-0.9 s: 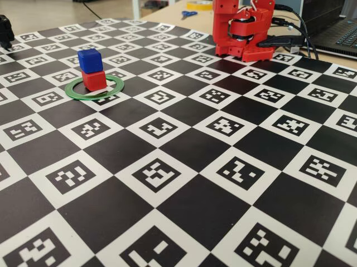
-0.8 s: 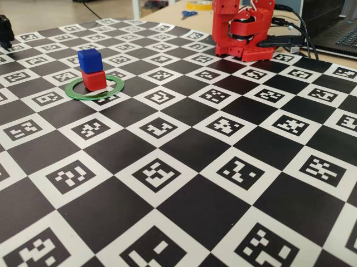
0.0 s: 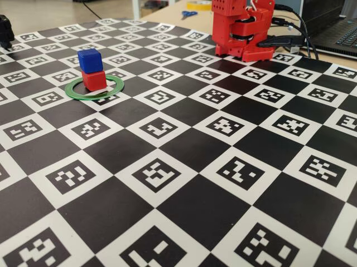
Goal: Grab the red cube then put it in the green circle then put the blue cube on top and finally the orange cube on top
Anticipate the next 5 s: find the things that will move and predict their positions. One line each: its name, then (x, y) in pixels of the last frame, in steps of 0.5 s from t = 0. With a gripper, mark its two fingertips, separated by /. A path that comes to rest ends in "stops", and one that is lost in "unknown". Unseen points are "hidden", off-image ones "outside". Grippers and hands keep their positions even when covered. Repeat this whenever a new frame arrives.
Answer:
orange cube: hidden (83, 3) (80, 13) (84, 23) (87, 33) (89, 41) stops
red robot gripper: outside (68, 6)/(97, 8) (65, 17)/(94, 18) (68, 27)/(97, 28) (72, 37)/(100, 37) (75, 46)/(102, 45) (75, 46)/(102, 45) (72, 46)/(102, 45) (60, 45)/(106, 45) outside outside

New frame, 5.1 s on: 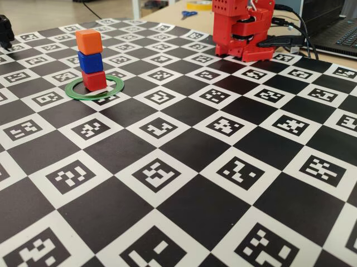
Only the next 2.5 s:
red robot gripper: outside outside (178, 39)/(177, 38) (184, 47)/(182, 47) (191, 58)/(189, 58) (197, 67)/(194, 67)

